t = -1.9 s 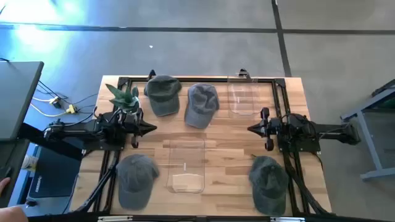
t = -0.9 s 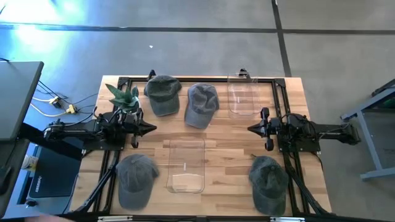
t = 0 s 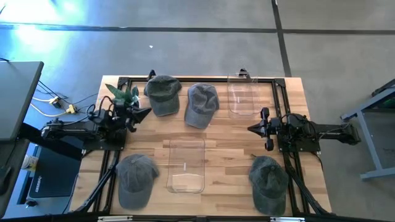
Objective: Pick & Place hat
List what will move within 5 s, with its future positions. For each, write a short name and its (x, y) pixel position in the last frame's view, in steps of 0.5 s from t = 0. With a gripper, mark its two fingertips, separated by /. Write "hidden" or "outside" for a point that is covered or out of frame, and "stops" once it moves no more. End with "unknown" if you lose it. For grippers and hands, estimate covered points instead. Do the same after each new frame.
gray baseball cap: (136, 181) (136, 181) (136, 181) (136, 183) (136, 184) (138, 192) (141, 192) (145, 188) (168, 168) (191, 154) (198, 151)
robot's left gripper: (152, 109)/(152, 109) (155, 131)/(155, 131) (132, 146)/(131, 153) (131, 150)/(130, 160) (130, 163)/(127, 173) (133, 181)/(130, 186) (129, 190)/(129, 191) (135, 191)/(135, 191) (158, 170)/(158, 170) (184, 155)/(184, 155) (194, 154)/(193, 154)
robot's right gripper: (248, 129)/(247, 129) (248, 129)/(247, 129) (248, 129)/(248, 129) (248, 129)/(248, 129) (248, 129)/(248, 128) (248, 129)/(248, 128) (248, 129)/(248, 128) (248, 124)/(248, 124) (260, 107)/(260, 107) (246, 109)/(246, 109) (233, 117)/(233, 116)

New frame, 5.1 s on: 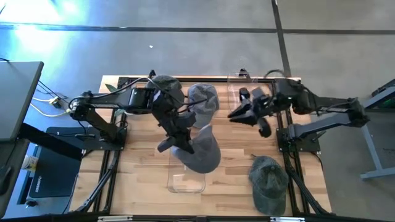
gray baseball cap: (199, 151) (197, 153) (194, 152) (199, 157) (213, 158) (230, 153) (229, 152) (225, 152) (222, 154) (219, 155) (225, 155)
robot's left gripper: (194, 154)/(194, 154) (193, 154)/(193, 154) (191, 152)/(191, 152) (194, 152)/(194, 152) (199, 150)/(198, 151) (216, 152)/(208, 161) (212, 156)/(206, 160) (212, 152)/(211, 153) stops
robot's right gripper: (229, 120)/(228, 117) (208, 141)/(200, 127) (216, 157)/(203, 146) (211, 157)/(201, 145) (215, 155)/(214, 154) (235, 141)/(235, 140) (246, 140)/(245, 140) (236, 147)/(235, 146) (250, 161)/(241, 154) (246, 155)/(236, 148) (259, 161)/(246, 159)

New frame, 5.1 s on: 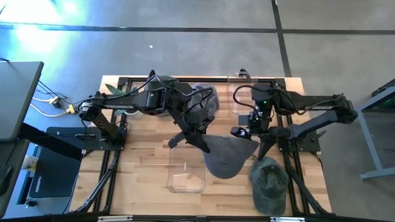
gray baseball cap: (227, 155) (215, 155) (221, 152) (215, 150) (217, 156) (201, 164) (188, 170) (186, 168) stops
robot's left gripper: (209, 153)/(209, 153) (212, 151)/(212, 151) (212, 150)/(212, 150) (215, 148)/(211, 153) (210, 150)/(208, 153) (191, 163)/(191, 163) (176, 169)/(176, 169) (175, 170)/(175, 170) (180, 166)/(180, 166) (181, 167)/(178, 172) (168, 149)/(165, 157)
robot's right gripper: (262, 161)/(250, 160) (238, 154)/(228, 148) (237, 156)/(233, 154) (226, 149)/(226, 149) (228, 156)/(228, 156) (209, 164)/(209, 164) (190, 168)/(190, 168) (184, 168)/(184, 167) (188, 168)/(188, 168) (189, 172)/(189, 172) (190, 170)/(190, 169)

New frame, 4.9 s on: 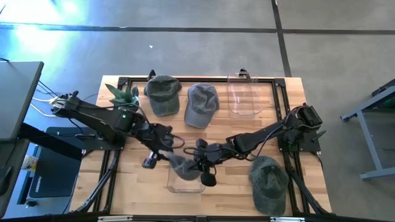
robot's left gripper: (172, 153)/(169, 161) (160, 151)/(160, 155) (167, 149)/(167, 150) (174, 152)/(174, 152) (173, 151)/(173, 151) (173, 151)/(173, 151) (173, 148)/(173, 149) (171, 143)/(171, 144) (161, 143)/(161, 143) (164, 139)/(164, 139) (173, 140)/(173, 142)
robot's right gripper: (189, 170)/(189, 169) (188, 166)/(188, 161) (190, 165)/(190, 157) (188, 162)/(189, 154) (204, 147)/(206, 140) (212, 162)/(212, 162) (199, 157)/(199, 157) (207, 156)/(207, 156) (197, 149)/(197, 149) (196, 149)/(196, 149) (202, 144)/(202, 144)

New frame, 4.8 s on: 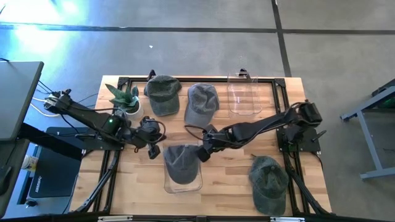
robot's left gripper: (167, 137)/(167, 138) (185, 140)/(185, 148) (184, 162)/(178, 168) (181, 163)/(176, 167) (184, 157)/(179, 162) (173, 142)/(170, 148) (152, 154)/(151, 157) (164, 153)/(164, 154) (169, 147)/(169, 147) (162, 149)/(162, 149) (170, 151)/(170, 151)
robot's right gripper: (203, 148)/(203, 148) (202, 147)/(202, 146) (205, 153)/(205, 153) (204, 156)/(204, 156) (203, 157)/(204, 157) (204, 158)/(204, 158) (203, 155)/(203, 155) stops

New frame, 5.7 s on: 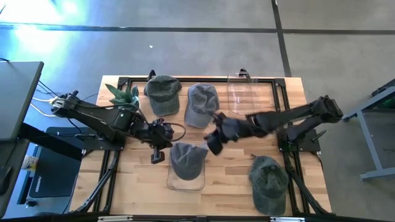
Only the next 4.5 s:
robot's left gripper: (172, 147)/(172, 147) (166, 154)/(166, 154) (165, 154)/(165, 154) (164, 154)/(164, 154) (164, 154)/(164, 154) (164, 154)/(164, 154) (164, 162)/(164, 162) (172, 163)/(172, 163) (171, 157)/(171, 158) (175, 155)/(175, 155)
robot's right gripper: (204, 137)/(204, 137) (195, 141)/(195, 141) (184, 148)/(184, 148) (185, 147)/(185, 147) (180, 150)/(180, 150) (178, 137)/(178, 137) (187, 155)/(187, 155) (188, 160)/(188, 160) (184, 158)/(184, 158) (180, 160)/(180, 160)

